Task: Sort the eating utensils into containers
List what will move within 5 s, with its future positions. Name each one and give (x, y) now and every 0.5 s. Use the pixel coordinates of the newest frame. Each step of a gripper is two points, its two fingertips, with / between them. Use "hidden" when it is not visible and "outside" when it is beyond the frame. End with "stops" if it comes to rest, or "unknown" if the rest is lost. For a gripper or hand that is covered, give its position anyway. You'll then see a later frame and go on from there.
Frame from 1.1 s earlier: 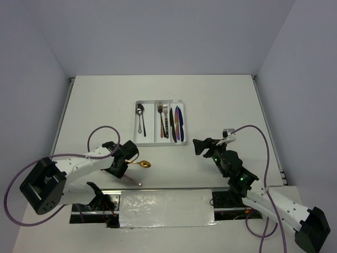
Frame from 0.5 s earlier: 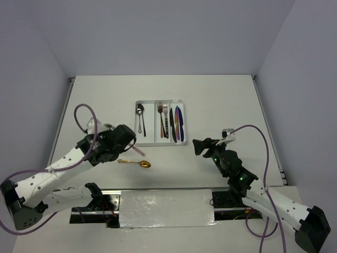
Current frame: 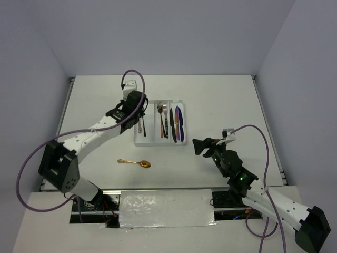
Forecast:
pink-handled spoon: (139, 114) (145, 117) (145, 120) (148, 122) stops
robot's left gripper: (136, 109)/(138, 108) (145, 113)/(147, 113) (145, 117)/(147, 117) (145, 119)/(148, 119) (146, 104)/(151, 106) (130, 111)/(133, 117) (131, 131)/(131, 137) (133, 151)/(133, 159) (133, 157)/(132, 164) (132, 155)/(132, 162) (135, 154)/(134, 159)
robot's right gripper: (194, 139)/(206, 138) (193, 139)/(205, 138) (193, 139)/(205, 138) (193, 139)/(205, 138) (192, 138)/(205, 137) (189, 140)/(201, 138) (189, 139)/(200, 136) stops

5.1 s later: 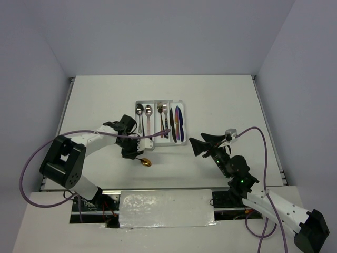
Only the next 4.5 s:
gold spoon: (137, 159) (138, 158) (146, 138) (154, 117) (143, 115) (141, 118) (146, 126) stops
robot's left gripper: (135, 155)/(134, 159) (136, 159)/(136, 159) (146, 128)/(146, 128) (153, 119)/(153, 119) (144, 116)/(144, 116) (142, 119)/(142, 119) (139, 124)/(145, 122) (134, 102)/(150, 102) (126, 123)/(141, 126) (126, 127)/(141, 131)
robot's right gripper: (190, 137)/(201, 133) (190, 137)/(201, 133) (190, 138)/(201, 134) (190, 137)/(201, 134) (190, 137)/(202, 135) (190, 137)/(202, 134) (190, 137)/(201, 134) (189, 132)/(203, 131) (190, 127)/(205, 127) (189, 127)/(205, 127)

